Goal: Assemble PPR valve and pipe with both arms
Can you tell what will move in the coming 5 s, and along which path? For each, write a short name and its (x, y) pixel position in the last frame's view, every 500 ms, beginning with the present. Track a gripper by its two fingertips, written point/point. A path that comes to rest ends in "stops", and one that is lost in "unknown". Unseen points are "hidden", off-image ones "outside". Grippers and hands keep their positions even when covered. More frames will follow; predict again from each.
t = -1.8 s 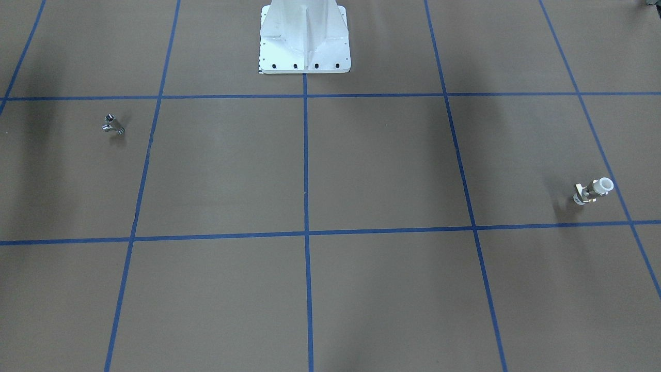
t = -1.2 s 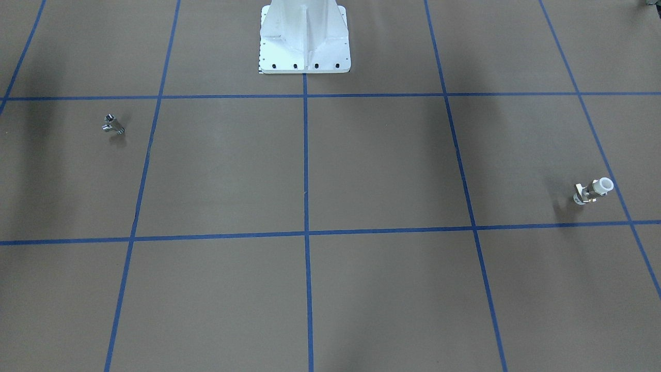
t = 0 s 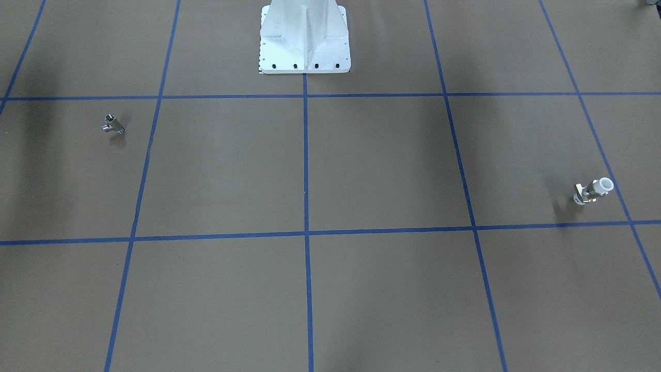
white PPR valve: (593, 191) (593, 191) (593, 191) (593, 191) (593, 191) (593, 191) (593, 191) (593, 191) (593, 191) (555, 189) (510, 186)
robot's left gripper: outside outside outside outside outside/(639, 133) (650, 177)/(612, 170) (630, 183)/(594, 176) (626, 188)/(592, 182) (619, 192)/(591, 187) (607, 190)/(592, 187) (590, 181)/(574, 179)

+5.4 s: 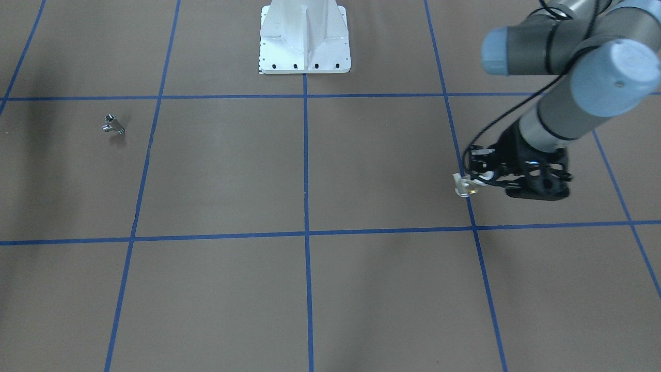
white PPR valve: (471, 184) (416, 187) (362, 191) (320, 193) (313, 191) (307, 189) stops
robot's left gripper: (490, 177)/(474, 175) (370, 174)/(353, 173) (340, 188)/(324, 188) (331, 190)/(315, 190) (323, 185)/(307, 185) (317, 183)/(302, 182) (317, 185)/(302, 184) (317, 185)/(302, 184) (317, 185)/(302, 184) (319, 184)/(301, 183) (323, 183)/(296, 182)

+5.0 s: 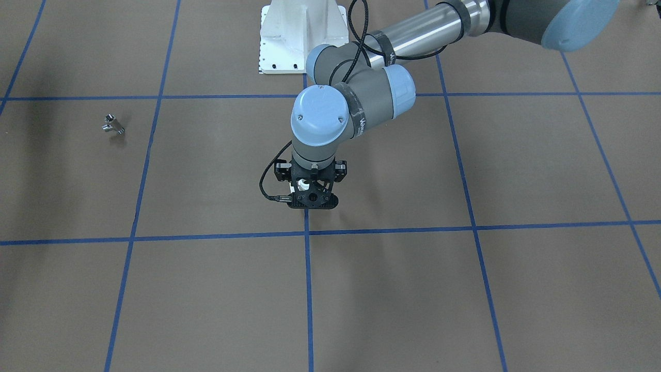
small metal pipe fitting: (113, 125) (113, 125) (113, 125) (113, 125) (113, 125) (113, 125) (113, 125) (113, 125) (136, 129) (172, 134) (209, 139)
robot's left gripper: (323, 183)/(295, 182) (351, 178)/(314, 175) (411, 166)/(372, 161) (433, 168)/(394, 162) (434, 170)/(395, 164) (435, 170)/(396, 165) (435, 170)/(396, 165) (435, 170)/(396, 165) (434, 170)/(395, 165) (443, 172)/(404, 165) (477, 179)/(438, 171)
robot's right gripper: outside outside (66, 140)/(29, 141) (123, 129)/(87, 130) (123, 118)/(88, 120) (122, 122)/(87, 123) (125, 127)/(92, 128) (118, 129)/(101, 130) (115, 124)/(104, 125) (140, 131)/(128, 131) (222, 141)/(208, 140)

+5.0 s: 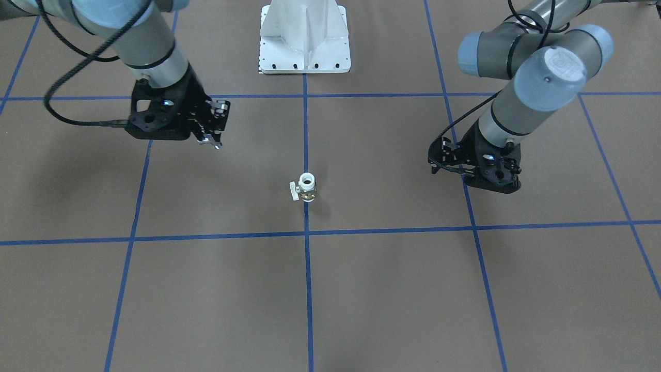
small metal pipe fitting: (211, 139) (278, 158) hidden hidden hidden hidden hidden hidden hidden hidden hidden
robot's left gripper: (479, 180)/(440, 171) (513, 182)/(474, 171) (523, 180)/(484, 169) stops
robot's right gripper: (226, 142)/(212, 141) (296, 165)/(281, 164) (311, 178)/(296, 177) (312, 179)/(298, 177) stops

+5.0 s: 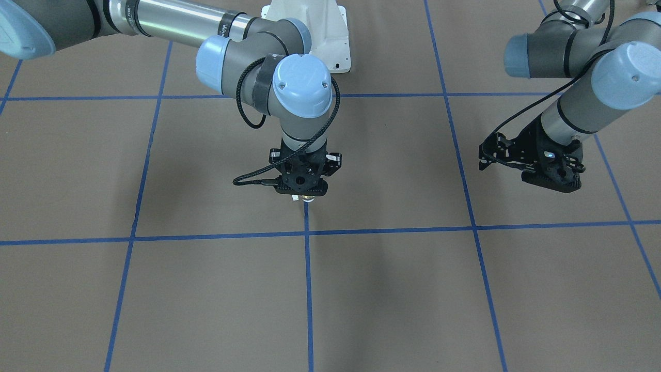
robot's left gripper: (521, 177)/(482, 167) (521, 177)/(482, 167) (525, 172)/(486, 161) (578, 143)/(537, 131) (644, 125)/(599, 113) outside/(623, 110) outside/(627, 113) outside/(626, 111) stops
robot's right gripper: (315, 183)/(296, 182) (327, 183)/(287, 180) (269, 166)/(226, 165) (140, 164)/(94, 167) outside outside outside outside stops

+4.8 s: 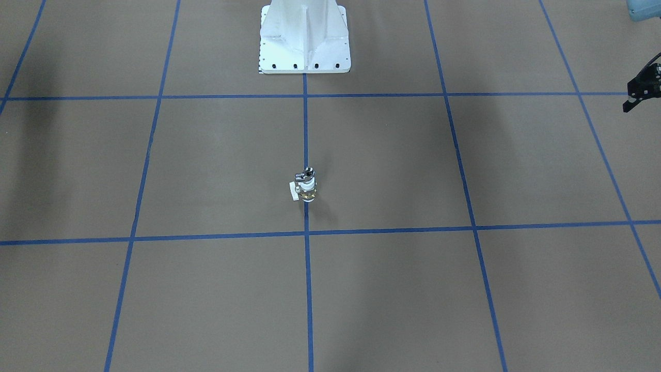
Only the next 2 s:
robot's left gripper: outside/(626, 108) outside/(626, 107) outside/(626, 106) outside/(642, 106) outside

